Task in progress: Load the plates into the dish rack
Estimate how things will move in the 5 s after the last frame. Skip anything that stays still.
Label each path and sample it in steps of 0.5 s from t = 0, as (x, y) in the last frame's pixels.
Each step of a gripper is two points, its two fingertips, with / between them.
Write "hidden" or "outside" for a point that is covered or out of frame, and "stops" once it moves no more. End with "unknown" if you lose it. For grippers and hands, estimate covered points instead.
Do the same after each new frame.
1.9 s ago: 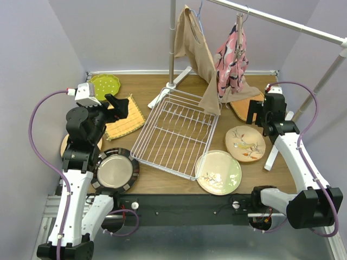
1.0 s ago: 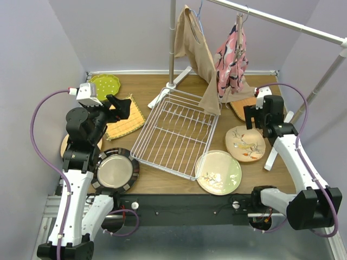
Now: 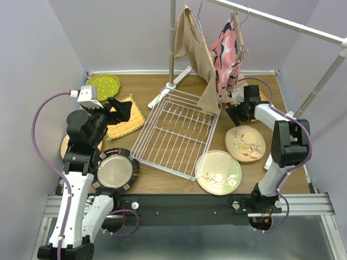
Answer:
orange woven square plate: (249, 105) (249, 105) (253, 103) (256, 102) hidden hidden (256, 119) (253, 120) (248, 125) (243, 133) (238, 141)
pink patterned garment on hanger: (227, 58) (227, 58) (230, 60) (232, 61) (233, 62) (235, 64) (233, 63) (232, 61) (233, 61) (231, 60) (229, 60)
robot's left gripper: (113, 103)/(130, 101) (113, 103)/(130, 102) (113, 104)/(131, 103) (113, 104)/(131, 103) (116, 103)/(133, 102) (123, 102)/(138, 102) (128, 103)/(141, 104) (144, 105)/(155, 109) (180, 112)/(191, 125) (207, 106)/(214, 126) (226, 111)/(225, 132)
robot's right gripper: (235, 123)/(248, 114) (236, 117)/(246, 109) (239, 116)/(244, 111) (244, 114)/(247, 111) (252, 110)/(252, 110) (258, 110)/(258, 110) (259, 116)/(259, 116) (259, 118)/(259, 118) (257, 123)/(257, 123) (251, 130)/(251, 130) (246, 136)/(246, 136)

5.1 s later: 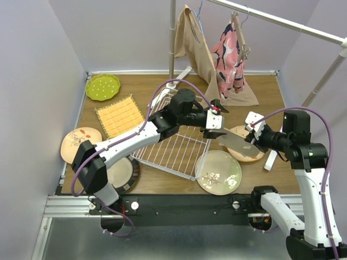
orange woven square plate: (239, 142) (239, 143) (236, 139) (234, 138) (230, 134) (225, 127) (210, 123) (199, 120) (191, 114) (173, 101) (164, 94)
robot's left gripper: (229, 114)/(227, 134) (236, 132)/(232, 147) (238, 140)/(237, 141) (238, 141)/(238, 141) (237, 132)/(237, 132) (222, 125)/(222, 125) (206, 120)/(206, 120) (196, 116)/(197, 116) (189, 110)/(189, 110) (173, 98)/(173, 98) (162, 87)/(163, 87)
robot's right gripper: (246, 137)/(246, 137) (246, 138)/(246, 138) (246, 140)/(246, 140) (246, 140)/(248, 135) (245, 128)/(257, 112) (246, 116)/(260, 101) (246, 110)/(260, 96) (243, 112)/(257, 99) (241, 114)/(254, 102) (238, 118)/(251, 106) (237, 120)/(249, 108)

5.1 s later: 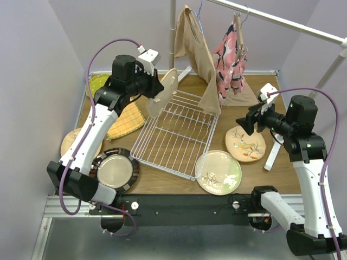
orange woven square plate: (162, 93) (157, 94) (157, 97) (157, 100) (156, 103) (156, 104) stops
robot's left gripper: (162, 87)/(162, 87) (159, 86)/(159, 86) (159, 88)/(160, 88) (159, 92)/(160, 92) (157, 93)/(157, 93) (155, 95)/(160, 96) (151, 86)/(161, 88) (141, 76)/(153, 79) (134, 84)/(148, 88) (134, 92)/(147, 98) (133, 93)/(147, 100)
robot's right gripper: (237, 119)/(249, 108) (236, 120)/(249, 109) (236, 120)/(248, 109) (236, 120)/(248, 109) (236, 120)/(248, 109) (236, 121)/(248, 110) (236, 121)/(248, 110) (235, 122)/(247, 111) (238, 127)/(254, 121) (242, 136)/(258, 131) (246, 135)/(260, 130)

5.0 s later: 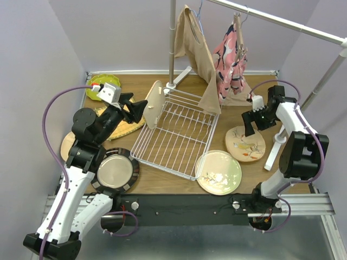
peach plate with bird pattern: (245, 144) (245, 144) (245, 144) (245, 144) (241, 143) (239, 139) (242, 133) (243, 133) (243, 136) (242, 138) (240, 139)
robot's left gripper: (133, 93)/(147, 100) (134, 96)/(147, 102) (135, 95)/(148, 101) (135, 95)/(148, 101) (135, 95)/(148, 101) (135, 95)/(148, 101) (136, 95)/(149, 101) (137, 91)/(150, 100) (147, 92)/(159, 103) (174, 102)/(182, 117) (197, 114)/(203, 130)
robot's right gripper: (246, 135)/(260, 130) (252, 134)/(266, 129) (251, 136)/(264, 131) (250, 136)/(259, 133) (252, 134)/(253, 133) (252, 128)/(252, 128) (256, 118)/(256, 118) (258, 118)/(258, 118) (256, 125)/(256, 125) stops

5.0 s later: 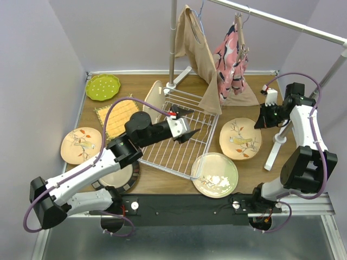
peach plate with bird pattern: (240, 139) (239, 140) (239, 141) (238, 138) (239, 134) (239, 132) (238, 131) (235, 129) (234, 129) (235, 135) (234, 137)
robot's left gripper: (194, 112)/(201, 128) (214, 125)/(217, 142) (230, 142)/(230, 158) (231, 149)/(232, 164) (231, 141)/(233, 154) (232, 142)/(233, 147) (232, 144)/(232, 144) (229, 141)/(229, 141) (227, 143)/(227, 143) (228, 150)/(228, 150) (227, 153)/(227, 153)
robot's right gripper: (256, 127)/(256, 127) (255, 129)/(255, 129) (256, 130)/(256, 130) (257, 127)/(257, 127) (258, 124)/(258, 124) (257, 123)/(257, 123) (257, 123)/(257, 123) (247, 120)/(258, 123) (245, 115)/(257, 120) (243, 109)/(254, 117) (242, 109)/(252, 116)

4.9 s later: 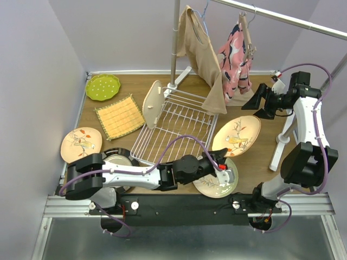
peach plate with bird pattern: (236, 136) (224, 139) (212, 128) (201, 118) (188, 103) (174, 94) (174, 99) (172, 100) (171, 102) stops
robot's left gripper: (228, 152)/(228, 152) (216, 155)/(216, 155) (206, 146)/(206, 146) (195, 133)/(195, 133) (187, 119)/(187, 119) (174, 109)/(174, 109) (174, 110)/(174, 110) (170, 107)/(170, 107) stops
robot's right gripper: (242, 108)/(253, 116) (240, 115)/(250, 121) (241, 123)/(251, 124) (244, 130)/(256, 128) (250, 132)/(263, 125) (249, 137)/(260, 128) (247, 141)/(258, 131) (246, 142)/(257, 133) stops

